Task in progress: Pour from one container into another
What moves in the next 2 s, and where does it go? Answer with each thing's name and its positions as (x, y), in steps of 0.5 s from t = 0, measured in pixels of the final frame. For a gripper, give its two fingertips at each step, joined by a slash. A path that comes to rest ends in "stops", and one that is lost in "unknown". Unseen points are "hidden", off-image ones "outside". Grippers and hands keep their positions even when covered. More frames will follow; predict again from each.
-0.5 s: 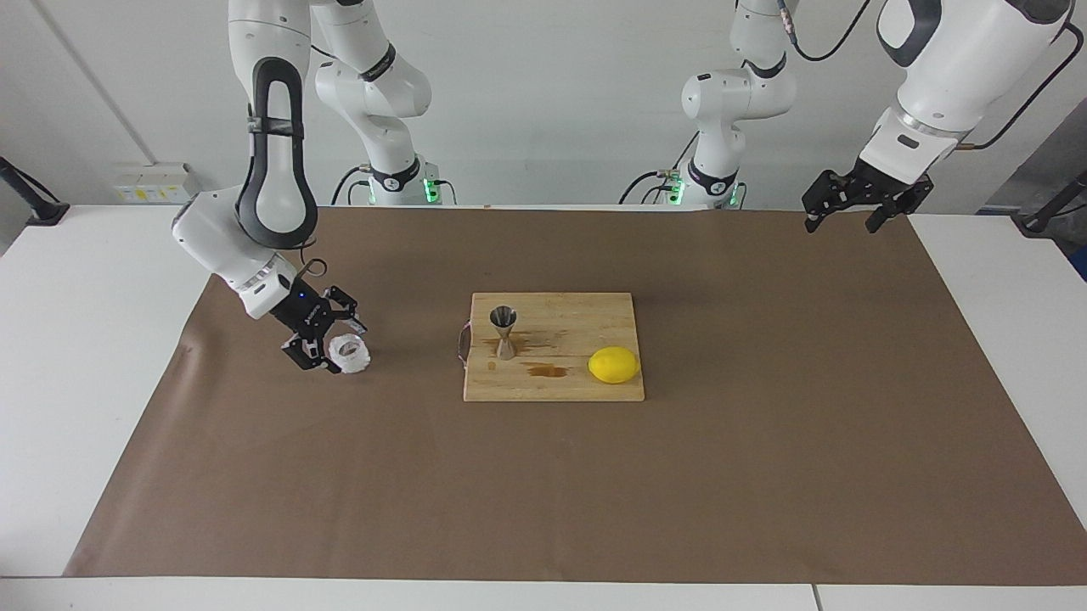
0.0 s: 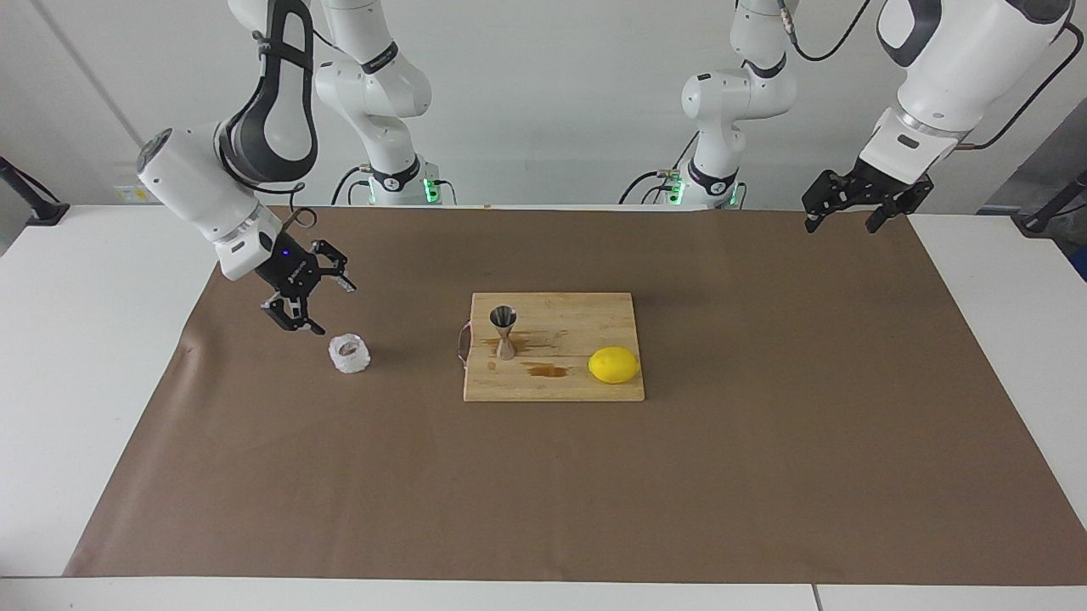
robot's right gripper: (324, 332)/(352, 292) (288, 297)/(332, 264) (273, 267)/(327, 255) (239, 215)/(294, 218) (233, 212)/(291, 216)

